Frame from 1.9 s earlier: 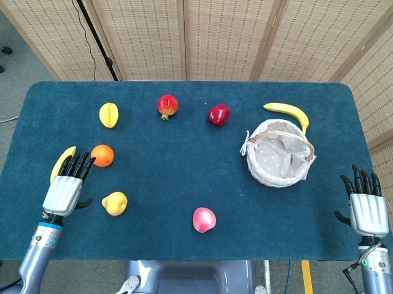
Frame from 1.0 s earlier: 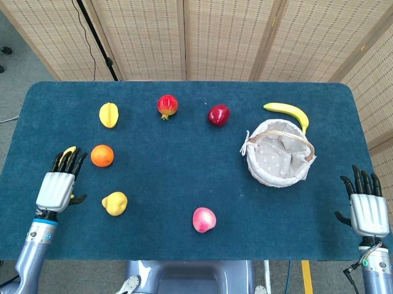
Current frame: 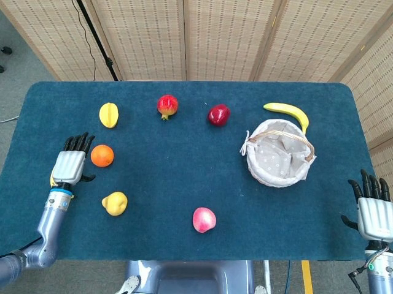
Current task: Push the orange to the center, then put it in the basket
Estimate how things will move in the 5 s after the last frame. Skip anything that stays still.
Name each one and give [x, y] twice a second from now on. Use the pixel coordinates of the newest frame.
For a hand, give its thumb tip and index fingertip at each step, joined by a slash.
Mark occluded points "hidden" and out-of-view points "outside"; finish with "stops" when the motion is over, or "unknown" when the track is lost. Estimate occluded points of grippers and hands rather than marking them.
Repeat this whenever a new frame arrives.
orange: [102, 156] [102, 156] [103, 156] [104, 157] [137, 161] [172, 169] [191, 177] [197, 178] [199, 171] stops
left robot hand: [95, 176]/[94, 136] [99, 173]/[96, 135] [106, 171]/[105, 142] [107, 170]/[106, 145] [136, 175]/[141, 148] [169, 182]/[179, 155] [188, 190]/[199, 163] [191, 196]/[207, 162] [185, 194]/[201, 157] [156, 187]/[167, 144] [117, 192]/[120, 147]
right robot hand: [341, 216]/[349, 180] [341, 220]/[348, 184] [341, 222]/[347, 187] [338, 223]/[344, 188] [333, 224]/[338, 189] [330, 225]/[334, 190] [330, 225]/[334, 191] [330, 226]/[334, 192] [330, 224]/[335, 190] [326, 220]/[330, 186] [317, 211]/[320, 175]

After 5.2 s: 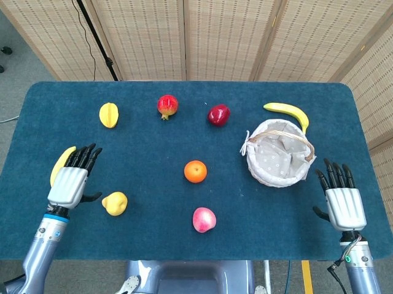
orange: [195, 171] [195, 171] [195, 171] [195, 171] [195, 171] [195, 171] [197, 174] [206, 171] [217, 163] [235, 162] [255, 164]
left robot hand: [101, 194]/[101, 149] [90, 195]/[88, 150] [88, 195]/[85, 149] [86, 196]/[83, 150] [83, 196]/[80, 150] [82, 197]/[78, 152] stops
right robot hand: [314, 207]/[316, 170] [280, 208]/[271, 167] [243, 208]/[225, 169] [217, 208]/[195, 168] [201, 201]/[179, 163] [193, 194]/[175, 159] [190, 189]/[181, 161] [196, 182]/[192, 157] [208, 175]/[203, 149] [225, 173]/[221, 147] [246, 176]/[241, 149]

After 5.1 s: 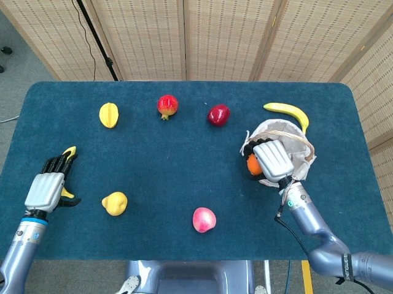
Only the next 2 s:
orange: [259, 164] [274, 168] [291, 159] [288, 158] [273, 156]
right robot hand: [250, 177]/[245, 149] [262, 179]/[261, 153] [279, 169]/[280, 145] [289, 172]/[286, 144] [294, 179]/[291, 151]

